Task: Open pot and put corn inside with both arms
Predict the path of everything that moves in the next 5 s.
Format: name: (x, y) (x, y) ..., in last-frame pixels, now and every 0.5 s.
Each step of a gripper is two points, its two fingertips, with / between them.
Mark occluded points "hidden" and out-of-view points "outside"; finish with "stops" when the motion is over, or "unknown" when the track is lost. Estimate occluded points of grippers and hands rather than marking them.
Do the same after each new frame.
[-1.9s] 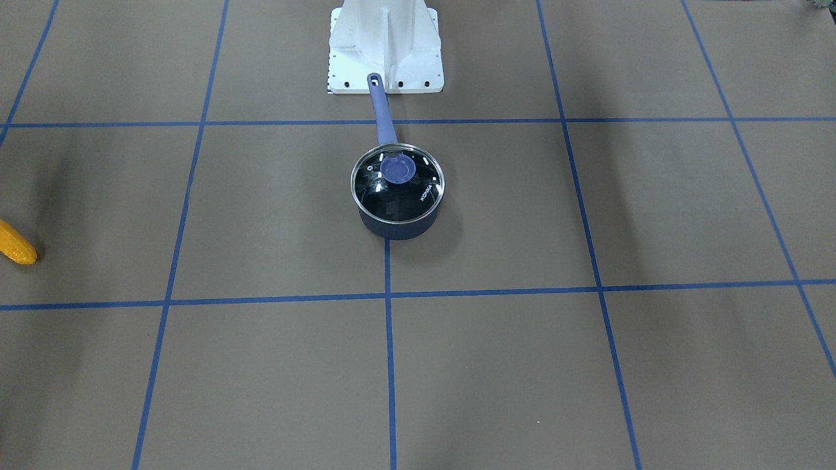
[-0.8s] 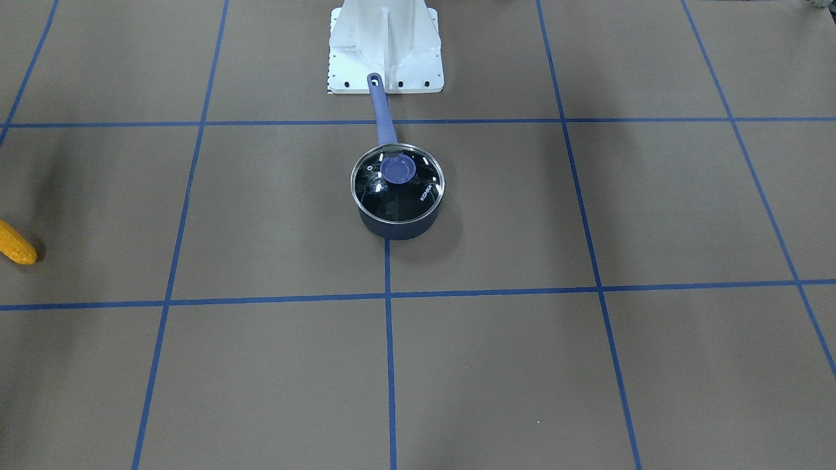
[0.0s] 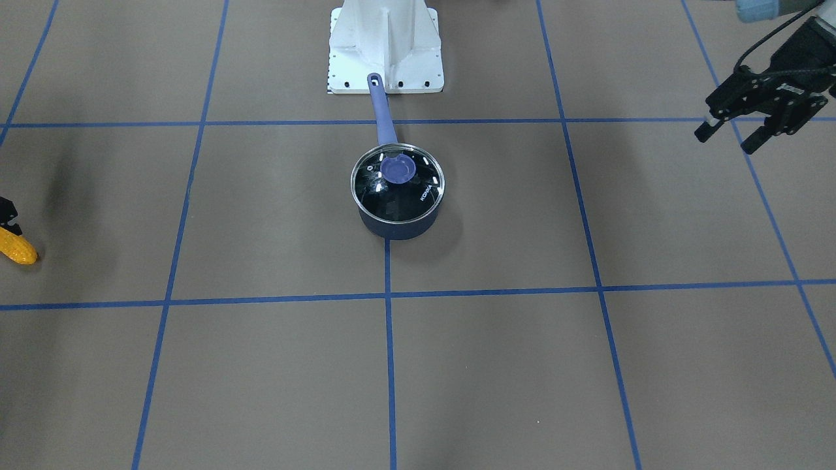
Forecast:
yellow corn cob: (12, 242) (12, 242) (12, 242) (10, 244) (5, 251) (5, 253) (9, 253) (13, 253) (17, 252) (22, 252) (27, 251)
robot's left gripper: (744, 150)/(701, 139) (646, 145)/(599, 138) (591, 125)/(542, 120) (576, 122)/(527, 118) (574, 122)/(525, 118) (574, 125)/(525, 121) (564, 126)/(515, 123) (511, 130)/(460, 130) (466, 148)/(415, 149) (434, 163)/(383, 164) (429, 171)/(379, 171)
robot's right gripper: (12, 231)/outside (15, 233)/outside (14, 234)/outside (18, 241)/outside (19, 243)/outside (14, 248)/outside (17, 250)/outside (24, 247)/(4, 261) (36, 241)/(15, 256) stops

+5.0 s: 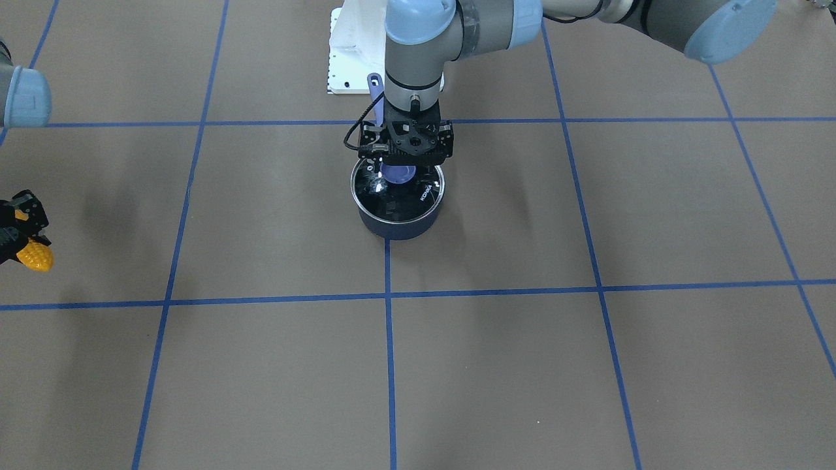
glass lid with blue knob: (397, 183) (397, 183) (397, 183) (398, 179) (424, 168) (480, 154) (534, 171) (589, 187) (614, 184) (636, 180) (649, 176)
yellow corn cob: (27, 251) (27, 251) (27, 251) (33, 252) (83, 247) (182, 232) (264, 205) (345, 178) (372, 183) (395, 191) (406, 197)
robot's left gripper: (428, 171)/(379, 172) (421, 177)/(373, 177) (414, 180)/(380, 180) (414, 176)/(380, 175) (440, 157)/(406, 155) (496, 149)/(464, 144) (560, 167)/(528, 160) (610, 185)/(579, 176) (632, 191)/(602, 182) (662, 183)/(633, 172) (670, 177)/(641, 167)
robot's right gripper: (40, 241)/(19, 256) (40, 242)/(18, 256) (40, 242)/(19, 257) (43, 244)/(22, 258) (96, 245)/(74, 259) (192, 225)/(172, 236) (283, 201)/(264, 209) (358, 176)/(339, 184) (396, 173)/(378, 180) (411, 187)/(393, 193) (417, 197)/(399, 203)

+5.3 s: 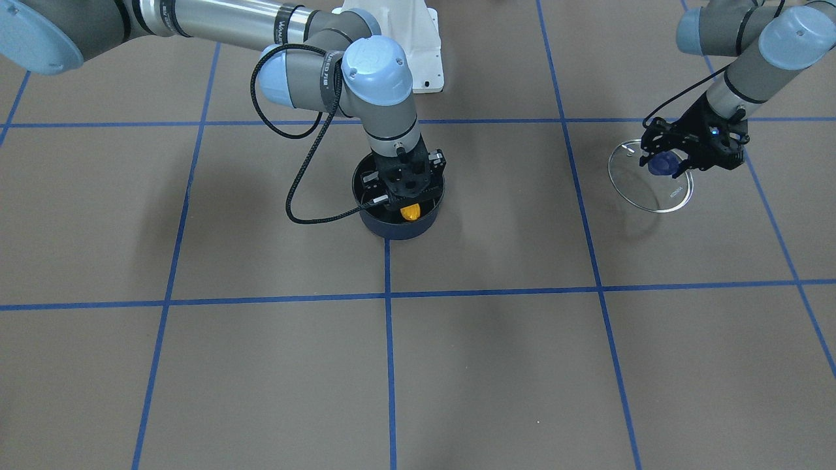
glass lid with blue knob: (650, 175) (656, 176) (656, 181) (655, 187) (654, 192) stops
robot's left gripper: (671, 176)/(642, 165) (677, 177)/(649, 166) (678, 185)/(649, 175) (675, 192)/(647, 182) (674, 195)/(646, 185) (675, 196)/(644, 185) (693, 195)/(653, 180) (775, 191)/(730, 171) outside/(828, 148) outside outside
robot's right gripper: (422, 200)/(401, 207) (434, 195)/(387, 209) (424, 199)/(375, 215) (416, 203)/(367, 219) (415, 203)/(366, 219) (415, 204)/(366, 220) (382, 212)/(330, 230) (233, 238)/(177, 261) (60, 242)/outside outside outside

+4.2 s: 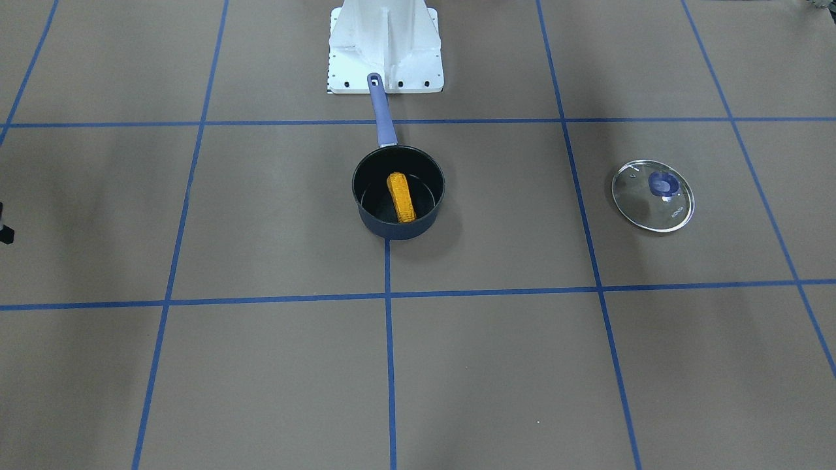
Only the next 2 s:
robot's right gripper: (4, 237)/outside outside outside stops

